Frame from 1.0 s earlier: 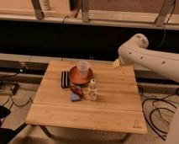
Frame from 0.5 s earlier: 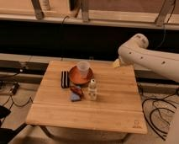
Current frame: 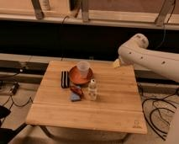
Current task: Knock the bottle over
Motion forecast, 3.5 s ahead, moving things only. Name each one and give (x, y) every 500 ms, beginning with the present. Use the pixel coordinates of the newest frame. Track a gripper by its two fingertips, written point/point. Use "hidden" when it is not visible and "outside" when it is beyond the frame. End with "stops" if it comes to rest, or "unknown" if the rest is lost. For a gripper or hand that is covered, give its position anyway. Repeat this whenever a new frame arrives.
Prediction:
clear plastic bottle: (93, 90) (93, 90) (93, 90) (93, 90) (93, 90) (93, 90) (92, 87) (91, 84)
robot's right gripper: (114, 67)/(133, 62) (114, 67)/(132, 62) (119, 66)/(127, 64) (123, 73)/(124, 73) (119, 91)/(120, 90) (103, 101)/(103, 100) (97, 87)/(98, 86) (96, 77)/(97, 77)

